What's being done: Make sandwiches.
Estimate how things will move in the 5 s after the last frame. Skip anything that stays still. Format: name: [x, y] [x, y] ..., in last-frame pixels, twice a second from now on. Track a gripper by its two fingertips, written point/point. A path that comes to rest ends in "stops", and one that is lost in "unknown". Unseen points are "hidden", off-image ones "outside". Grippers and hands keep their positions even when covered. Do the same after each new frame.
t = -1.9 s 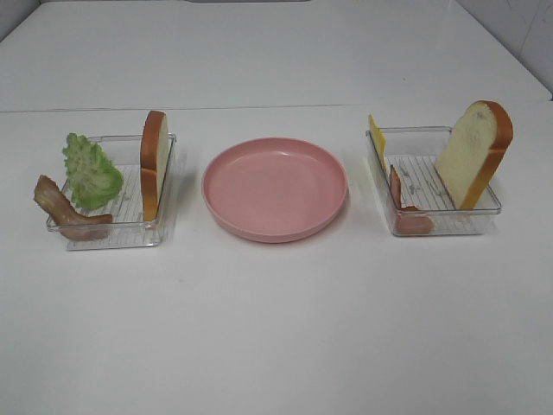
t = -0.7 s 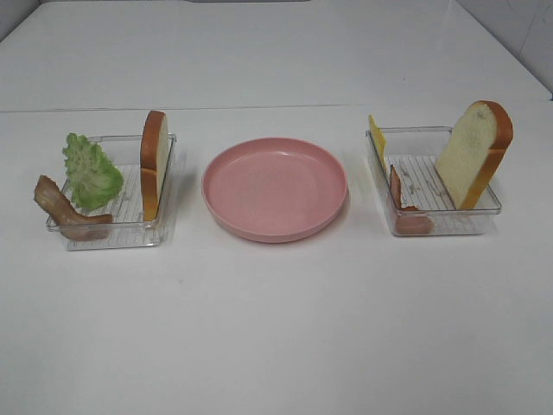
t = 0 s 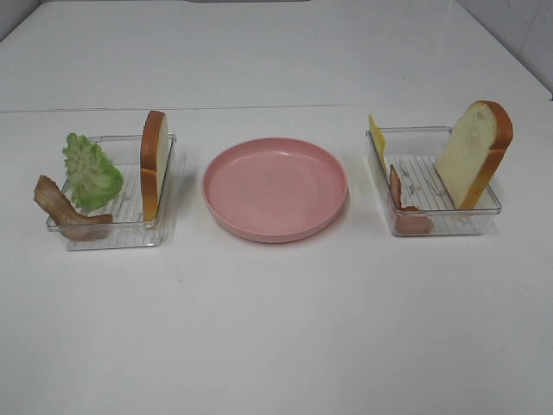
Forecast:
white bread slice: [154, 166] [154, 166] [154, 166] [154, 166] [154, 166] [154, 166] [154, 166] [154, 166] [149, 168] [174, 85] [252, 104]
left gripper: outside outside outside outside [46, 109]/[114, 97] [79, 126]/[142, 118] [111, 142]/[170, 139] [135, 153]/[174, 153] [132, 143]/[161, 147] [152, 58]/[181, 60] [229, 87]/[252, 82]

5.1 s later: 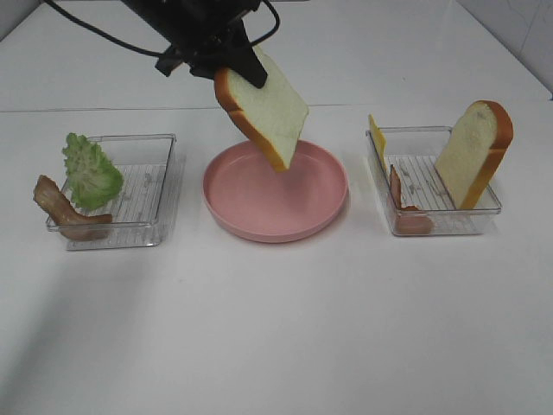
white bread slice: [263, 107] [285, 166] [283, 170] [271, 174] [272, 177] [268, 185] stops
left gripper: [239, 93]/[262, 86] [260, 152]/[283, 145] [264, 151]/[287, 144] [240, 167]/[289, 148] [234, 160]/[280, 160] [214, 145]/[263, 156] [180, 104]/[232, 112] [101, 65]/[157, 65] [41, 95]/[98, 94] [23, 130]/[80, 130] [30, 152]/[83, 152]

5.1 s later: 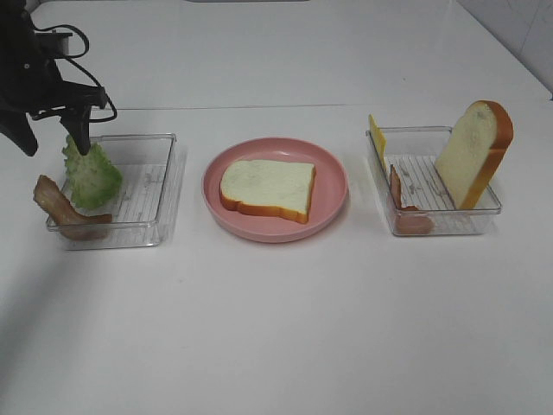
green lettuce leaf: [91, 173] [91, 173] [89, 168] [86, 137] [173, 134] [260, 130] [319, 131] [302, 148] [285, 164] [275, 172] [270, 176]
left gripper: [31, 155]/[84, 155] [53, 165]/[79, 164] [63, 160]/[68, 159] [68, 125]/[74, 124] [157, 119]/[163, 117] [245, 114]/[251, 110] [304, 115]/[310, 110] [283, 136]/[288, 131] [261, 157]/[266, 152] [236, 152]/[251, 148] [208, 130]/[241, 128]

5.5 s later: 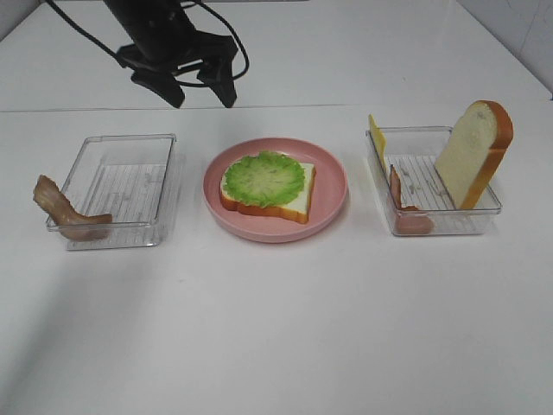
brown bacon strip: [68, 214] [68, 214] [68, 214] [68, 214] [68, 214] [68, 214] [69, 214] [71, 211] [112, 161] [193, 117] [273, 106]
left gripper: [178, 106]/[230, 106] [114, 110]/[155, 110] [51, 114]/[79, 114] [2, 123]/[22, 123] [14, 155]/[38, 153] [26, 187]/[53, 183] [39, 204]/[60, 200] [52, 196]/[58, 194] [96, 145]/[102, 139] [178, 103]/[183, 95] [263, 94]/[268, 86]

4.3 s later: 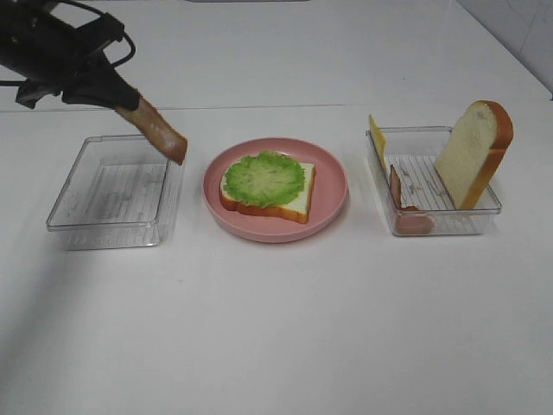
brown bacon strip: [150, 124] [241, 108] [278, 119] [289, 144] [282, 160] [269, 169] [263, 175] stops
left gripper: [133, 110]/[138, 102] [230, 95]/[235, 87] [266, 108]/[271, 100] [273, 135]/[278, 128] [257, 152]/[262, 145] [243, 160]/[248, 154] [221, 157]/[257, 150] [182, 108]/[234, 110] [81, 41]/[149, 48] outside outside

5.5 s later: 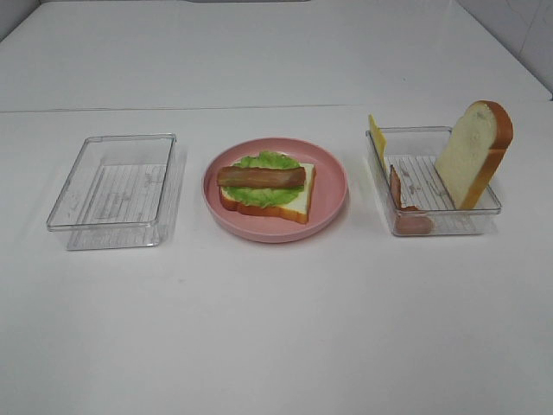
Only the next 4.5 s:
reddish bacon strip: [406, 207] [406, 207] [406, 207] [406, 207] [406, 207] [406, 207] [406, 207] [406, 207] [408, 205] [398, 161]
right gripper: outside outside outside outside [381, 143]/[437, 142] [381, 156]/[430, 155] [380, 173]/[421, 172] [379, 191]/[411, 190] [391, 188]/[398, 188] [393, 146]/[400, 145]

